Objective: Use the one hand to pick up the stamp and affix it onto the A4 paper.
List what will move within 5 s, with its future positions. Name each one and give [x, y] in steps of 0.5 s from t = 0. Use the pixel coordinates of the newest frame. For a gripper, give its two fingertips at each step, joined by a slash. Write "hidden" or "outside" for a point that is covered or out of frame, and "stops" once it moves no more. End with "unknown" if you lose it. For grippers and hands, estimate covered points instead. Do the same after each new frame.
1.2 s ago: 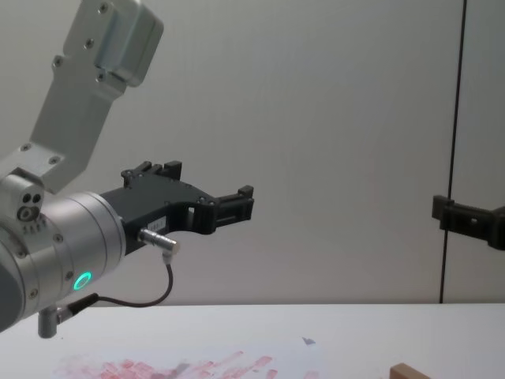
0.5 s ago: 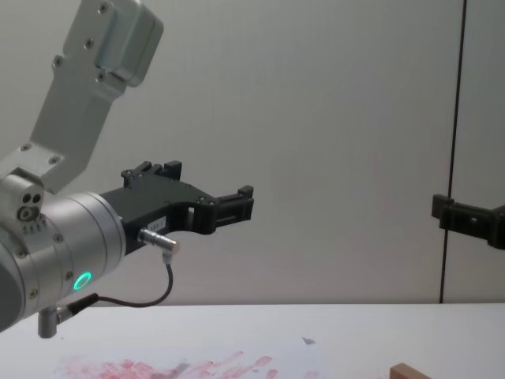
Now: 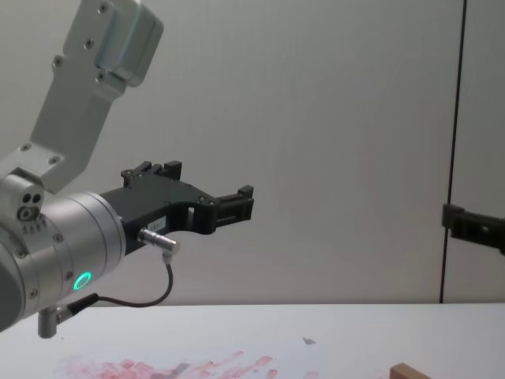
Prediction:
wooden stamp: [409, 377] [409, 377] [409, 377] [409, 377] [409, 377] [409, 377] [408, 377] [395, 357] [344, 325] [299, 340] [280, 372]
right gripper: [447, 216]/[503, 195] [439, 273]/[496, 249] [432, 331]/[487, 304] [420, 368]/[473, 342] [403, 374]/[450, 356] [387, 377]/[428, 370] [394, 377]/[416, 377] [383, 358]/[400, 354] [331, 323]/[349, 317] [287, 339]/[304, 336] [270, 372]/[287, 372]

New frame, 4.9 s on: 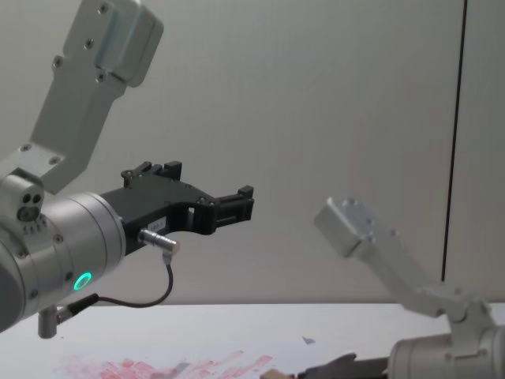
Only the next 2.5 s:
wooden stamp: [276, 377] [298, 347] [319, 316] [350, 321] [386, 350] [416, 373]
right gripper: [266, 377]/[283, 377] [286, 346]/[303, 344] [306, 313]/[323, 309] [336, 320]/[354, 314] [373, 353]/[392, 346] [403, 377]/[422, 372]

